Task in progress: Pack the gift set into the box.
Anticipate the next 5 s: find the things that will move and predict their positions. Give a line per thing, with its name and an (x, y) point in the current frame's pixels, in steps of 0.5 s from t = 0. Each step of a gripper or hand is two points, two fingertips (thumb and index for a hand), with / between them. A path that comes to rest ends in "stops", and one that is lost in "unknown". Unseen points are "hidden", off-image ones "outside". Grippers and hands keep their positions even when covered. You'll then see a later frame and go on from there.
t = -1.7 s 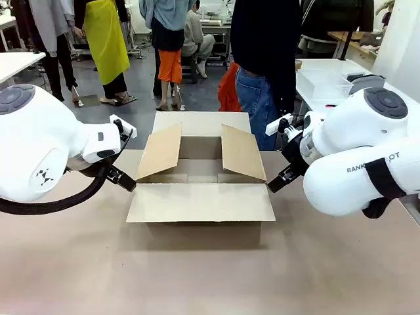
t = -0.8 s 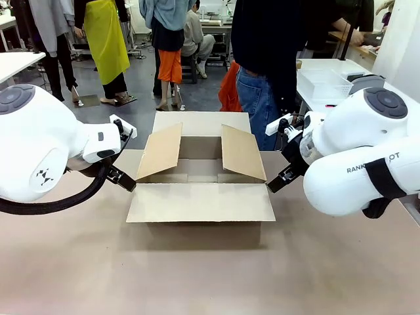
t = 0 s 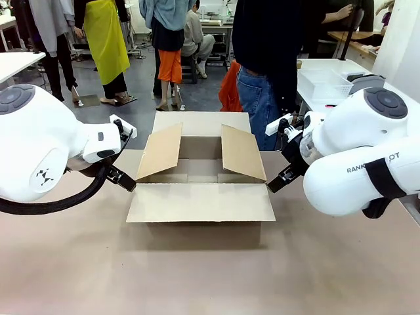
hand on the left: outside outside (288, 121)/(293, 124) (316, 93)/(322, 92) (332, 93)/(341, 90) (344, 102)/(354, 98) outside outside outside outside outside
robot's left gripper: (131, 190)/(108, 175) (112, 176)/(87, 163) (47, 147)/(37, 144) outside outside (2, 125)/(11, 138) (158, 136)/(131, 144) (170, 142)/(142, 148) (169, 137)/(139, 143) (198, 126)/(164, 132) (196, 144)/(164, 143)
robot's right gripper: (292, 172)/(271, 188) (304, 168)/(281, 181) (377, 154)/(358, 140) outside outside (397, 125)/(376, 106) (273, 155)/(240, 156) (273, 138)/(239, 138) (269, 142)/(234, 142) stops

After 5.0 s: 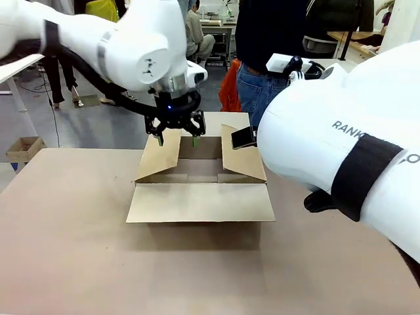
robot's left gripper: (196, 144)/(164, 143) (207, 150)/(176, 149) (198, 148)/(168, 145) (188, 152)/(158, 148) (173, 149)/(143, 144) (152, 140)/(121, 140) (131, 142)/(99, 149) (124, 148)/(93, 159) (127, 146)/(96, 155) stops
robot's right gripper: (269, 144)/(234, 145) (269, 143)/(234, 145) (269, 143)/(234, 145) (269, 143)/(234, 145) (269, 143)/(234, 145) (269, 143)/(234, 145) (269, 143)/(234, 145) (269, 143)/(234, 145) (269, 142)/(234, 144) (251, 120)/(219, 130) (249, 123)/(217, 135)

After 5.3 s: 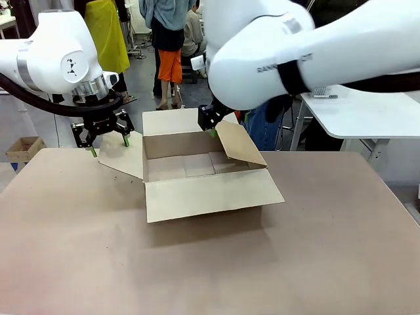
white plastic basket: (323, 84) hidden hidden hidden hidden hidden (301, 82) (292, 85) (280, 84) (254, 78) (210, 80)
grey zippered pouch: hidden hidden hidden hidden hidden hidden hidden (286, 81) (275, 79) (250, 74) (207, 74)
white digital clock: hidden hidden hidden hidden hidden hidden hidden hidden hidden (262, 81) (220, 82)
hand on the left: outside outside outside outside outside outside (265, 71)/(270, 84) (269, 73)/(274, 86) (258, 69)/(259, 83) (225, 61)/(220, 76) (175, 63)/(165, 73)
robot's right gripper: (242, 122)/(213, 134) (226, 133)/(200, 145) (233, 126)/(207, 138) (236, 129)/(211, 141) (244, 134)/(220, 146) (267, 112)/(241, 125) (285, 117)/(258, 120) (294, 133)/(269, 130) stops

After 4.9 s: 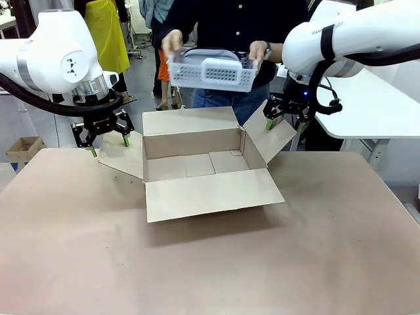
white plastic basket: (212, 70) (203, 124) (200, 152) (199, 161) (199, 161) (199, 161) (199, 161) (199, 161) (200, 163) stops
grey zippered pouch: (209, 64) (196, 116) (193, 147) (192, 157) (192, 157) (192, 157) (192, 157) (192, 157) (194, 158) stops
white digital clock: (221, 71) (213, 124) (210, 155) (210, 165) (210, 165) (210, 165) (210, 165) (210, 165) (210, 167) (209, 171) (209, 171)
hand on the left: (178, 52)/(169, 62) (161, 109)/(151, 120) (164, 140)/(148, 157) outside outside outside outside (139, 133)/(132, 140) (145, 135)/(136, 145) (155, 139)/(142, 152) (157, 140)/(139, 158)
hand on the right: (251, 60)/(256, 72) (240, 106)/(248, 116) (236, 136)/(246, 145) (237, 139)/(246, 148) (240, 128)/(246, 136) (242, 134)/(248, 141) (242, 138)/(248, 146) (244, 133)/(251, 144) (247, 136)/(256, 148) (250, 142)/(260, 155) (250, 141)/(259, 154)
robot's left gripper: (126, 146)/(95, 155) (126, 146)/(95, 155) (126, 146)/(95, 155) (126, 146)/(95, 155) (115, 121)/(84, 137) (31, 125)/(26, 160) (33, 117)/(27, 151) (32, 121)/(26, 156) stops
robot's right gripper: (295, 131)/(269, 128) (295, 131)/(269, 128) (295, 131)/(269, 128) (295, 131)/(269, 128) (307, 112)/(282, 104) (370, 115)/(365, 85) (368, 108)/(363, 77) (369, 111)/(364, 81) stops

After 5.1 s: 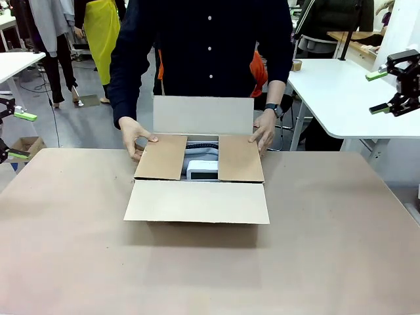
brown cardboard box: (199, 176) (203, 179) (207, 183) (210, 186) (202, 190) stops
hand on the left: (157, 140)/(138, 159) (159, 143)/(141, 164) (161, 147)/(145, 168) (163, 151)/(148, 173) (176, 143)/(157, 159) stops
hand on the right: (250, 141)/(259, 153) (243, 145)/(255, 154) (237, 149)/(250, 155) (230, 154)/(245, 156) (234, 169)/(250, 185) (232, 160)/(247, 177) (228, 145)/(243, 161) stops
robot's left gripper: (33, 122)/(26, 156) (33, 122)/(26, 156) (33, 122)/(26, 156) (33, 122)/(26, 156) (33, 122)/(26, 156) (35, 122)/(28, 156) (113, 130)/(117, 154) (101, 125)/(113, 142) (124, 131)/(135, 129) (155, 162)/(158, 130) (157, 163)/(159, 134)
robot's right gripper: (369, 111)/(364, 81) (369, 111)/(364, 81) (369, 111)/(364, 81) (369, 111)/(364, 81) (369, 111)/(364, 81) (367, 112)/(362, 82) (274, 137)/(267, 127) (263, 155)/(261, 158) (238, 139)/(242, 153) (226, 115)/(229, 135) (223, 121)/(227, 142)

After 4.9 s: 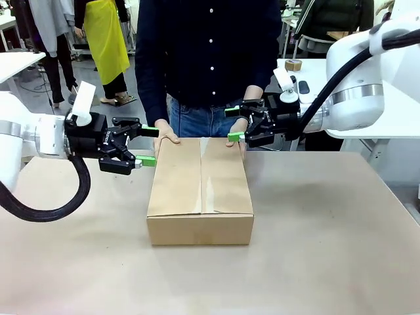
brown tape roll: (293, 65) (293, 65) (293, 65) (293, 65) (293, 65) (293, 65) (293, 65) (294, 63) (295, 60) (268, 59) (223, 74)
hand on the left: (179, 142)/(157, 160) (179, 142)/(157, 160) (179, 142)/(157, 160) (179, 142)/(157, 160) (187, 142)/(171, 157) (199, 140)/(187, 153) (210, 139)/(204, 149) (230, 122)/(225, 130) (253, 100)/(246, 108) (263, 64)/(261, 71) (218, 78)/(216, 84)
hand on the right: (228, 145)/(243, 161) (228, 145)/(243, 161) (228, 145)/(243, 161) (228, 145)/(243, 161) (233, 141)/(245, 155) (238, 136)/(247, 147) (244, 132)/(250, 139) (264, 100)/(270, 104) (288, 61)/(294, 63) (270, 57)/(276, 61) (220, 63)/(224, 74)
robot's left gripper: (156, 162)/(159, 132) (180, 169)/(179, 143) (185, 180)/(187, 156) (177, 179)/(179, 156) stops
robot's right gripper: (225, 116)/(227, 137) (220, 147)/(223, 166) (217, 154)/(218, 171) stops

